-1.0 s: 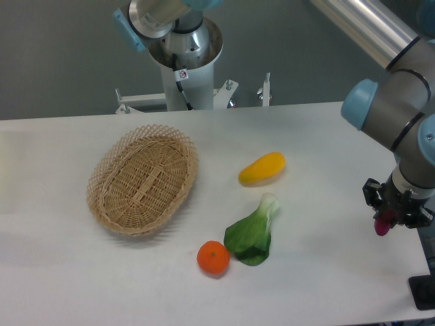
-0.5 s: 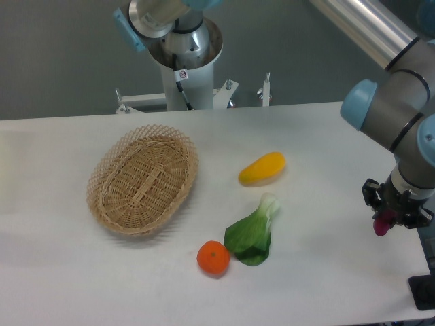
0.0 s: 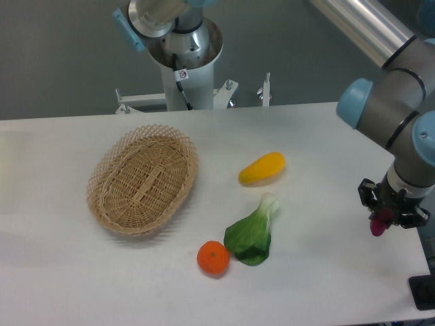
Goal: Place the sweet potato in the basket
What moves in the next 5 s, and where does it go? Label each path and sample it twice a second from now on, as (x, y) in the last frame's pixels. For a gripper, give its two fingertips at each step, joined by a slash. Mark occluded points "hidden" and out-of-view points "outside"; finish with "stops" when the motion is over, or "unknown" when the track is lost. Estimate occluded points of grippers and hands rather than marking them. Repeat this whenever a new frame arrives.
purple sweet potato: (382, 220) (366, 229) (331, 236) (262, 226) (195, 201) (163, 185) (156, 185) (157, 195) (157, 197) stops
gripper: (387, 224)/(375, 217) (369, 231)/(358, 226) (342, 243)/(331, 238) (260, 234)/(250, 228) (189, 204)/(182, 197) (159, 192)/(153, 185) (156, 191)/(146, 178) (162, 198)/(142, 171) (210, 208)/(182, 184) (266, 214)/(237, 188) (341, 231)/(305, 206)

